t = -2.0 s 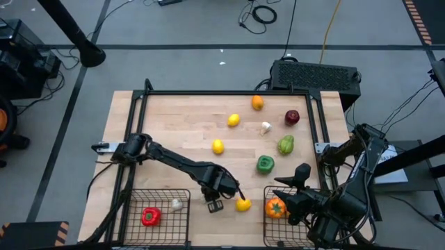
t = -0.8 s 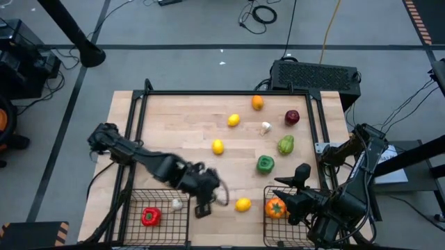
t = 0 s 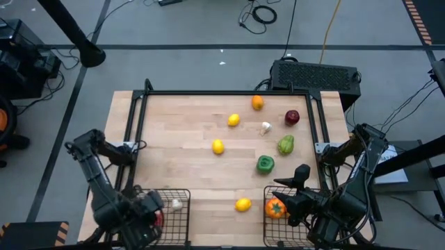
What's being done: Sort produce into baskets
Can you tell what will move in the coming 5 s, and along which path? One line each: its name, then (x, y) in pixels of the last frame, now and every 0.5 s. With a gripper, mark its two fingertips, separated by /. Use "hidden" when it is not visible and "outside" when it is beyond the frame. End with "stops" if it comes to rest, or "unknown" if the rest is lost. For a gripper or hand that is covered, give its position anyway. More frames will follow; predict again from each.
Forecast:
robot's left gripper: (154, 212)/(156, 216) (135, 215)/(138, 219) (133, 211)/(140, 218) (182, 173)/(188, 180) (192, 146)/(199, 152) (206, 149)/(209, 157) (209, 160)/(212, 169) stops
robot's right gripper: (273, 191)/(274, 180) (273, 191)/(274, 180) (272, 191)/(274, 180) (266, 170)/(269, 160) (270, 127)/(272, 117) (277, 103)/(279, 94) (291, 107)/(292, 100) (295, 113)/(296, 107) stops

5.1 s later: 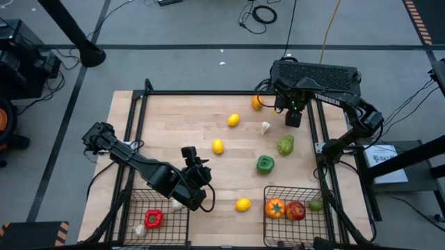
white garlic bulb: (266, 128) (266, 128) (260, 134) (256, 138) stops
robot's left gripper: (209, 159)/(211, 168) (209, 159)/(211, 168) (209, 158)/(211, 167) (216, 140)/(219, 148) (222, 134)/(226, 142) (221, 136)/(225, 144) (221, 138)/(224, 146) (222, 142)/(225, 150) (224, 147)/(226, 155) (224, 149)/(226, 158) (224, 155)/(225, 164)
robot's right gripper: (295, 115)/(297, 109) (296, 116)/(297, 112) (297, 116)/(297, 116) (289, 119)/(289, 118) (270, 104)/(272, 101) (268, 106)/(268, 106) (270, 112)/(270, 112) (267, 115)/(267, 115) (262, 110)/(262, 110) (257, 114)/(257, 114) (266, 109)/(266, 109)

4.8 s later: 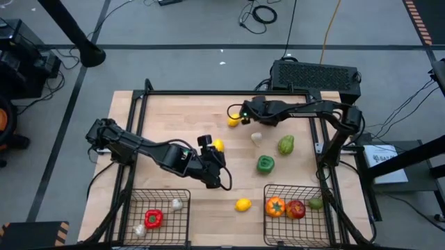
dark red apple: (265, 118) (265, 119) (266, 121) (266, 123) (266, 123) (267, 125) (268, 127) hidden hidden (267, 126) (267, 126)
robot's right gripper: (258, 111)/(258, 111) (264, 110)/(265, 110) (263, 115)/(263, 115) (265, 112)/(265, 112) (271, 111)/(271, 111) (268, 116)/(268, 116) (266, 118)/(267, 117) (277, 122)/(278, 121) (274, 137)/(280, 130) (275, 138)/(281, 129) (276, 134)/(282, 126)

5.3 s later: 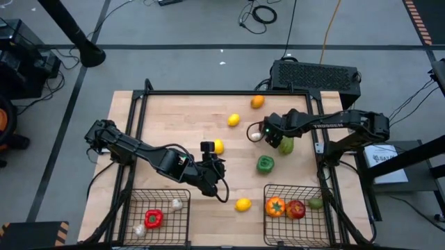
robot's left gripper: (226, 160)/(226, 169) (226, 160)/(226, 169) (226, 160)/(226, 170) (226, 160)/(226, 170) (226, 158)/(227, 167) (227, 149)/(228, 158) stops
robot's right gripper: (276, 131)/(283, 123) (276, 128)/(284, 121) (274, 131)/(281, 125) (278, 125)/(286, 119) (273, 126)/(281, 120) (270, 131)/(278, 125) (269, 133)/(277, 126) (269, 134)/(275, 129) (272, 137)/(276, 131) (273, 130)/(276, 124) (273, 130)/(276, 124)

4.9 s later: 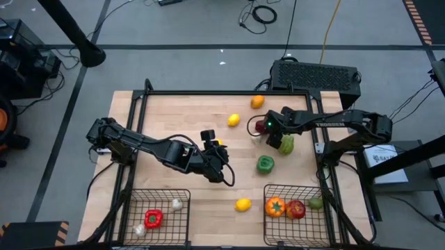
dark red apple: (264, 126) (262, 126) (261, 125) (260, 125) (259, 125) (260, 130) (263, 138) (265, 145) (280, 160) (300, 190) hidden
robot's right gripper: (273, 131)/(276, 125) (273, 130)/(275, 124) (269, 131)/(271, 125) (267, 126)/(267, 126) (266, 129)/(266, 129) (267, 128)/(267, 128) (268, 130)/(268, 130) (272, 150)/(272, 150) (293, 159)/(293, 159) (317, 201)/(317, 201) (331, 220)/(331, 220)

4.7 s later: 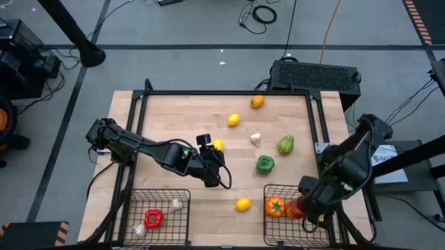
dark red apple: (307, 203) hidden hidden hidden hidden hidden (311, 228) stops
robot's left gripper: (222, 152)/(223, 160) (221, 154)/(223, 162) (224, 158)/(226, 167) (224, 158)/(226, 167) (223, 164)/(225, 173) (223, 164)/(224, 173) (222, 163)/(224, 172) (219, 150)/(222, 158) (221, 154)/(225, 163) (223, 157)/(225, 166) (217, 165)/(218, 174)
robot's right gripper: (323, 210)/(323, 210) (335, 226)/(335, 226) (332, 225)/(332, 225) (333, 215)/(333, 214) (332, 218)/(331, 213) (287, 206)/(288, 200) (261, 168)/(263, 164) (251, 162)/(251, 160) (259, 149)/(260, 147) (262, 144)/(262, 144) (259, 132)/(259, 132)

